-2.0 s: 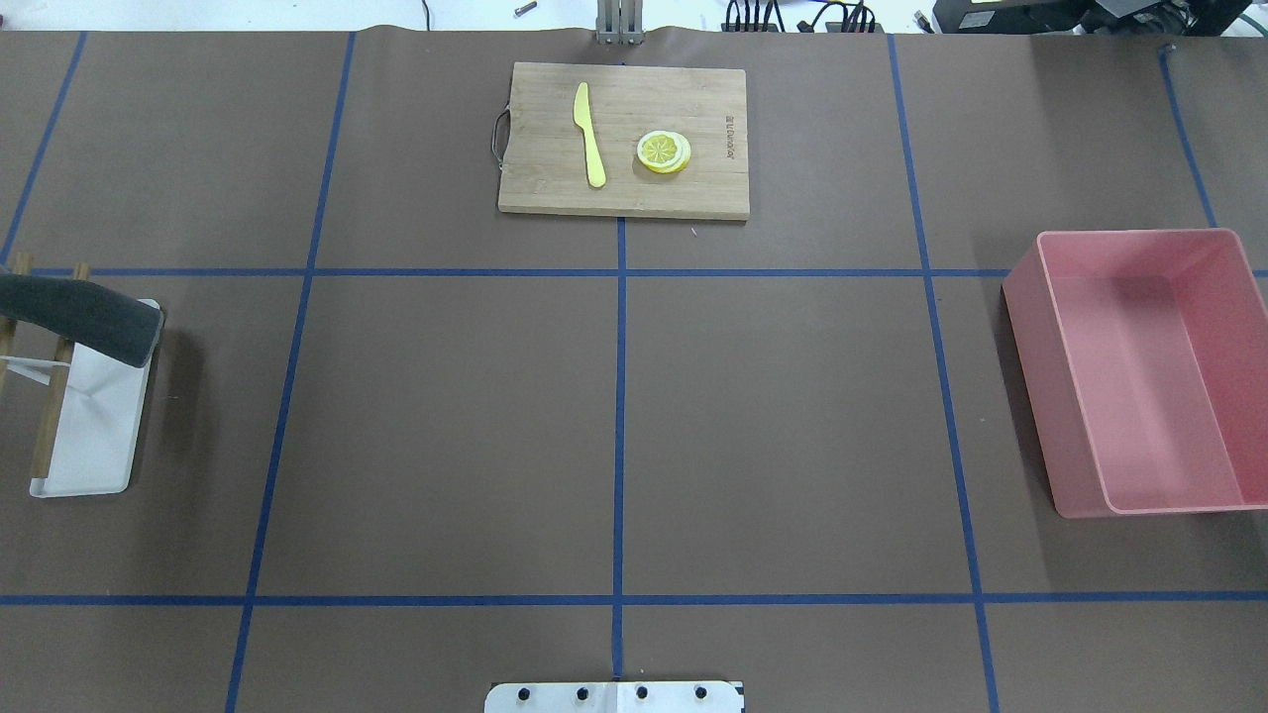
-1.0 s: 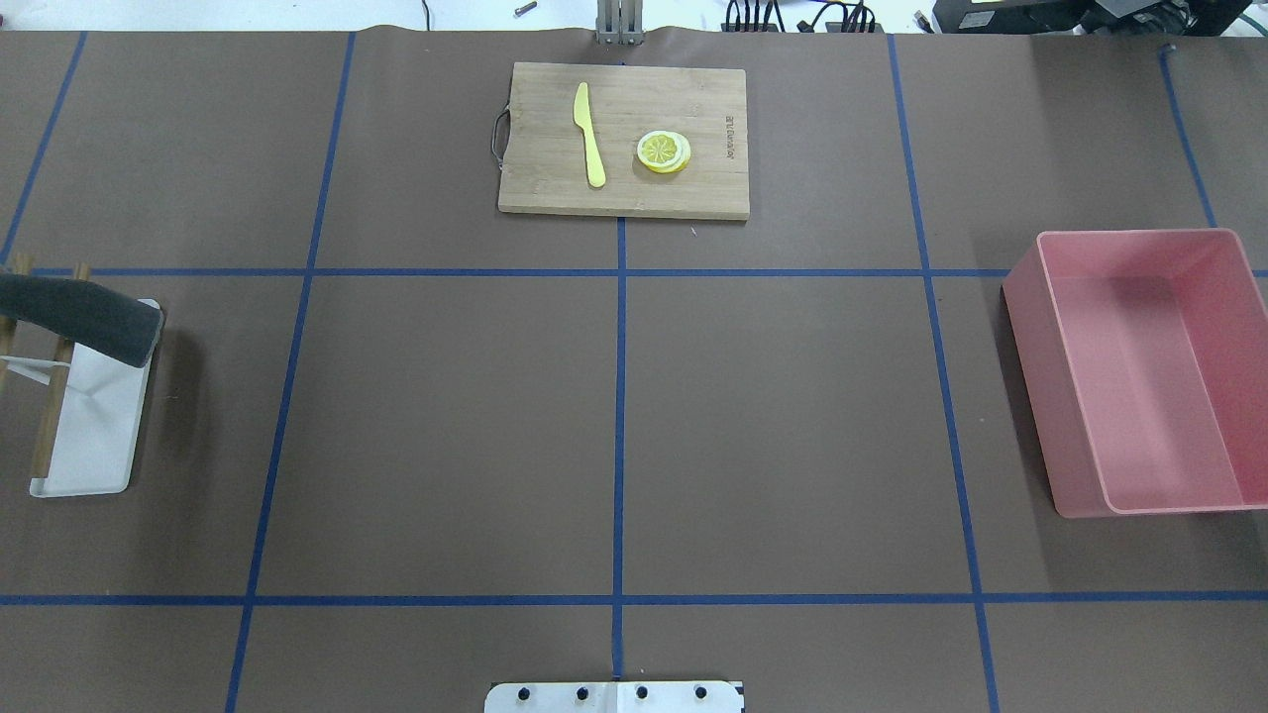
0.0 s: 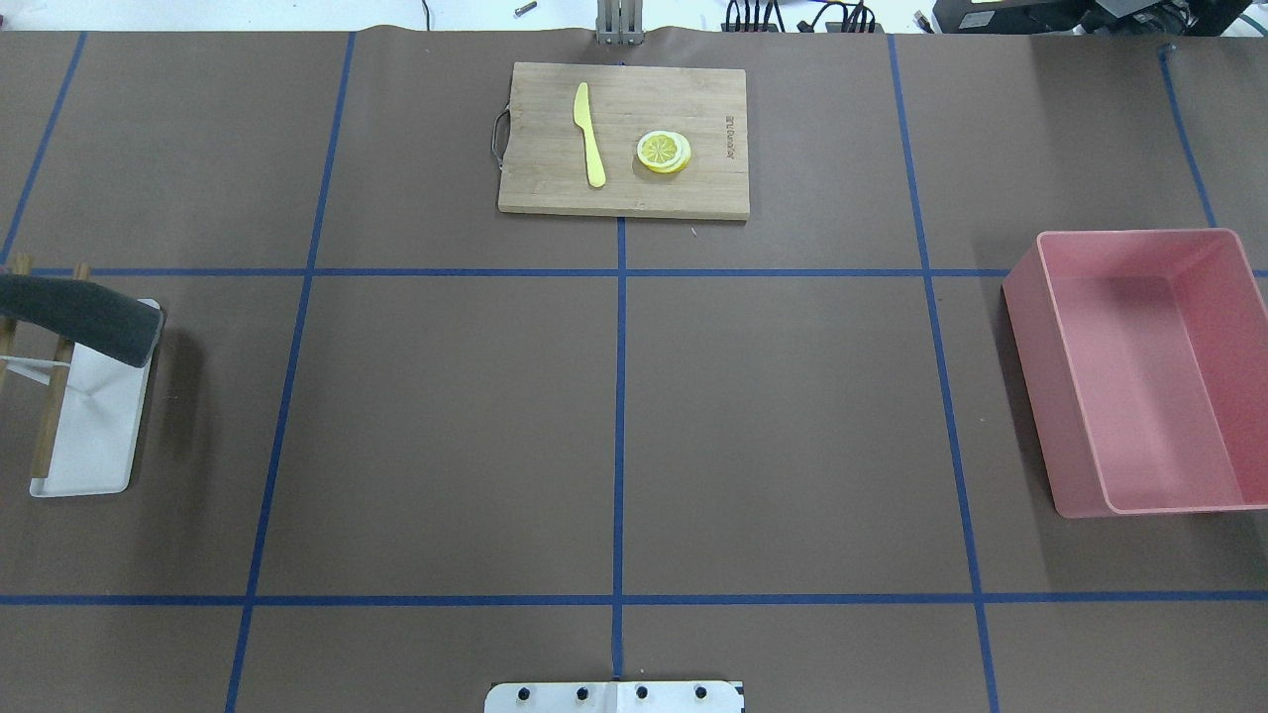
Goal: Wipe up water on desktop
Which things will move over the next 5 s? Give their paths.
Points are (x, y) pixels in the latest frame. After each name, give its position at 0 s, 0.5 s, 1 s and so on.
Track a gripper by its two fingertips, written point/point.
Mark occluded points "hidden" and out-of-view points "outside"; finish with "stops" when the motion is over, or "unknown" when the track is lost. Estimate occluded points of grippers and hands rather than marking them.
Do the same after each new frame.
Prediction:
dark gray cloth: (75, 315) (75, 315) (75, 315) (75, 315) (75, 315) (75, 315) (75, 315) (75, 315) (75, 314) (60, 276) (72, 173)

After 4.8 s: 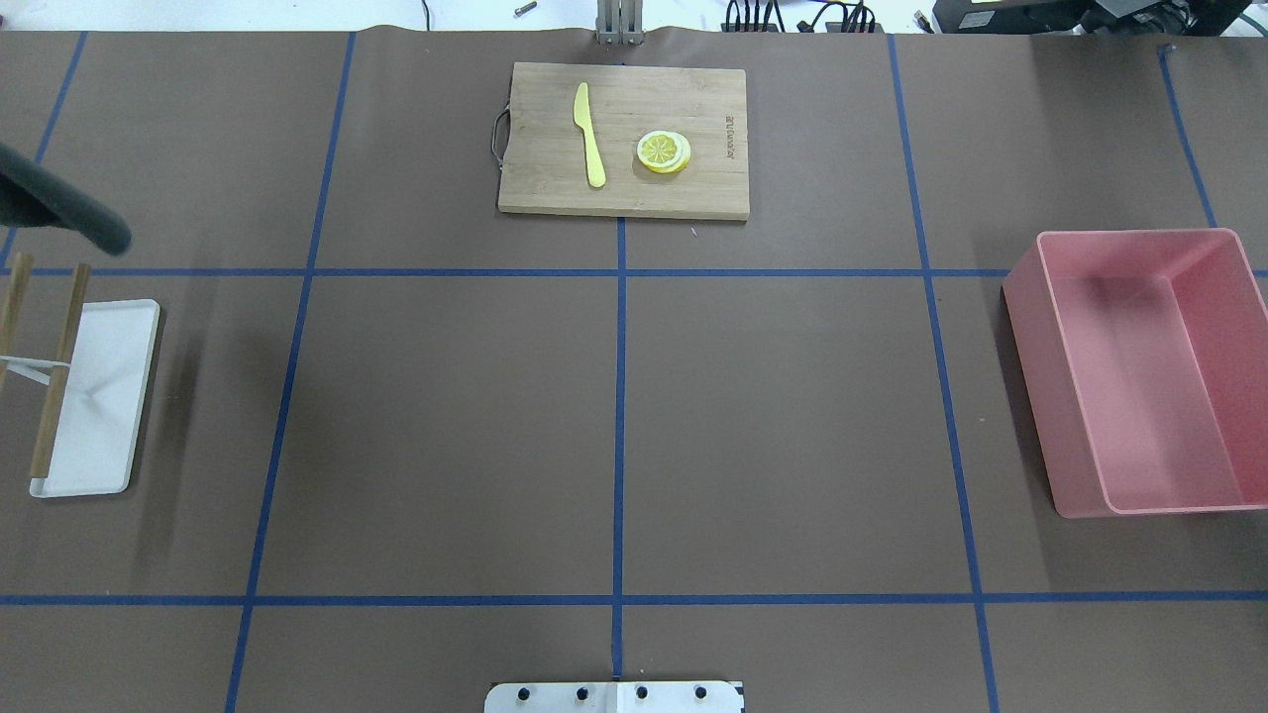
dark gray cloth: (40, 196) (125, 136) (219, 103) (338, 137) (451, 172) (543, 204) (633, 236) (669, 269) (677, 275) stops
robot's left gripper: outside outside (150, 44)/(152, 43) (278, 80)/(279, 78) (404, 133)/(406, 132) (507, 147)/(509, 146) (602, 193)/(604, 192) (648, 230)/(650, 228) (654, 236)/(656, 234) stops
robot's right gripper: outside outside (1177, 166)/(1225, 119) (943, 147)/(990, 97) (817, 185)/(863, 126) (715, 248)/(760, 180) (679, 280)/(724, 210) (677, 285)/(719, 219) (683, 289)/(719, 229) (691, 282)/(712, 248) (695, 271)/(702, 259)

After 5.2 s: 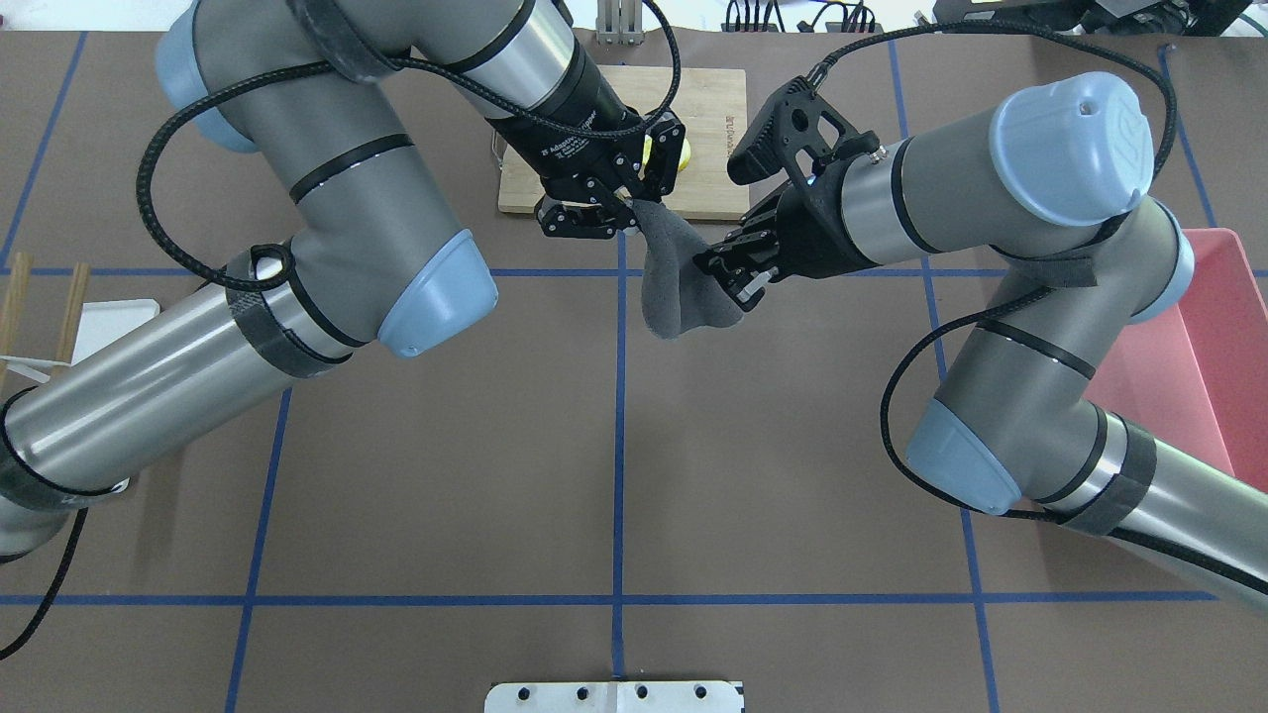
dark gray cloth: (684, 277) (692, 276) (720, 295) (775, 283) (867, 274) (909, 280) (929, 285) (895, 320) (850, 370) (804, 434) (753, 490)
robot's left gripper: (659, 236)/(661, 234) (637, 242)/(673, 215) (589, 235)/(670, 173) (408, 190)/(488, 171) (273, 138)/(350, 140) (177, 94)/(259, 98) (52, 78)/(142, 94) outside/(91, 111) outside outside outside
robot's right gripper: (699, 267)/(702, 261) (711, 261)/(712, 260) (732, 251)/(733, 249) (799, 236)/(800, 234) (895, 231)/(896, 229) (954, 245)/(956, 244) (985, 247)/(986, 246) (937, 310)/(938, 309) (884, 368)/(885, 368) (797, 436)/(798, 435) (717, 500)/(718, 500)

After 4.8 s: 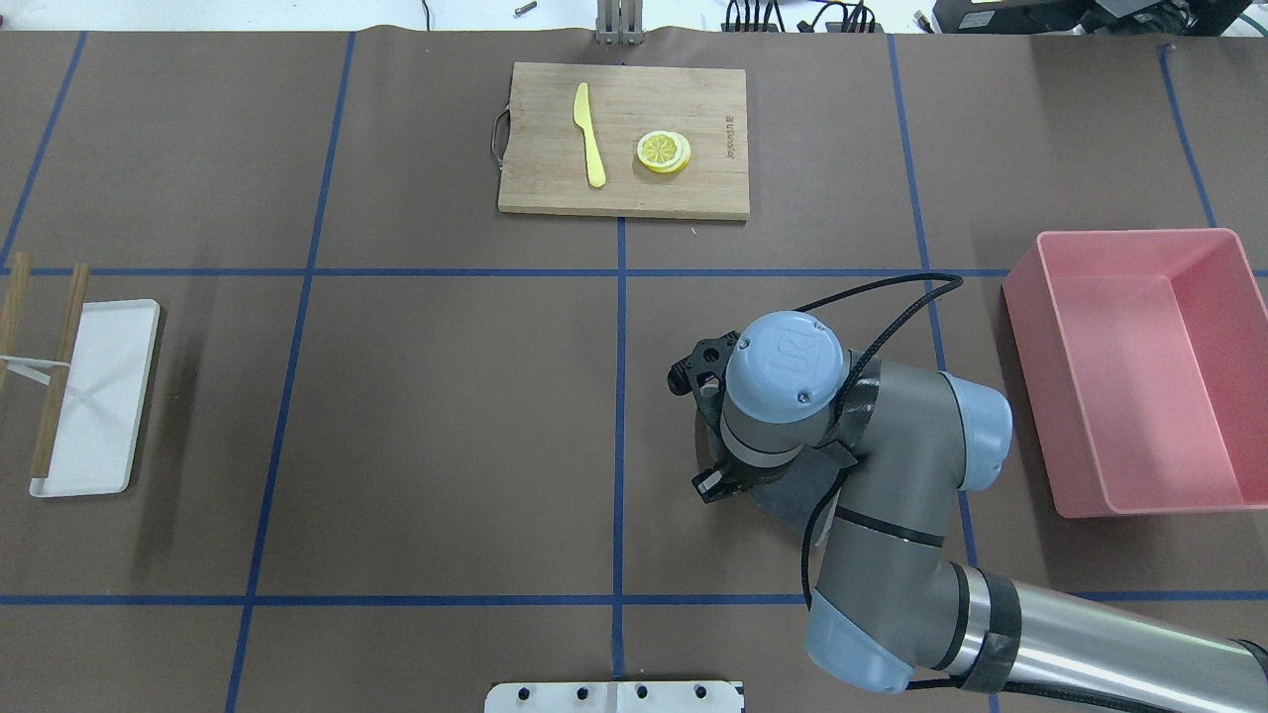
dark gray cloth: (775, 479) (717, 498) (662, 467) (639, 440) (687, 402) (761, 356) (828, 326) (868, 310) (916, 304) (895, 311) (844, 351)
robot's right gripper: (745, 480)/(747, 479) (677, 510)/(678, 509) (647, 457)/(648, 456) (658, 439)/(659, 439) (722, 389)/(723, 389) (803, 341)/(805, 341) (874, 314)/(875, 314) (910, 294)/(911, 294) (944, 271)/(945, 271) (936, 295)/(937, 294) (862, 373)/(864, 372)

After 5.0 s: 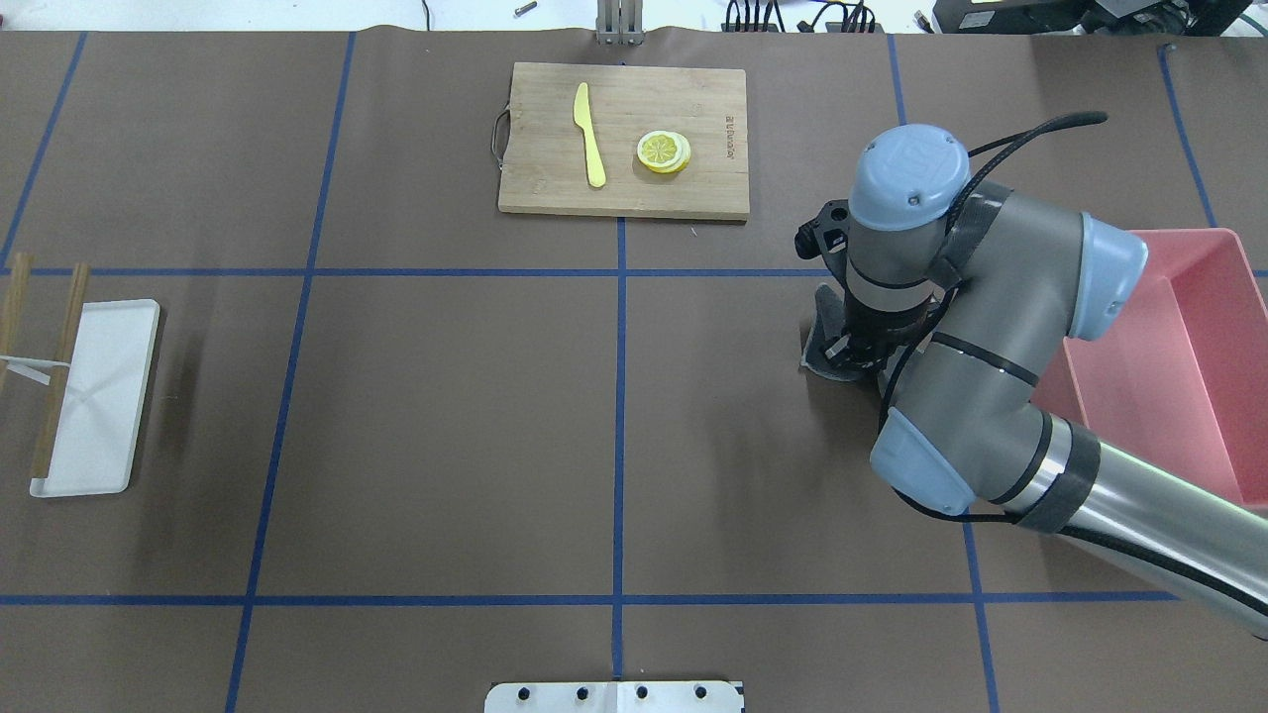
dark gray cloth: (850, 345) (784, 415) (775, 420) (805, 381) (826, 295) (899, 225) (1033, 180) (1147, 228) (1185, 300) (1115, 353) (1115, 353)
robot's right gripper: (872, 366)/(873, 365) (759, 429)/(760, 428) (713, 436)/(714, 436) (784, 346)/(785, 346) (859, 271)/(860, 270) (886, 223)/(887, 222) (1057, 135)/(1059, 135) outside outside (1233, 265)/outside (1248, 240)/outside

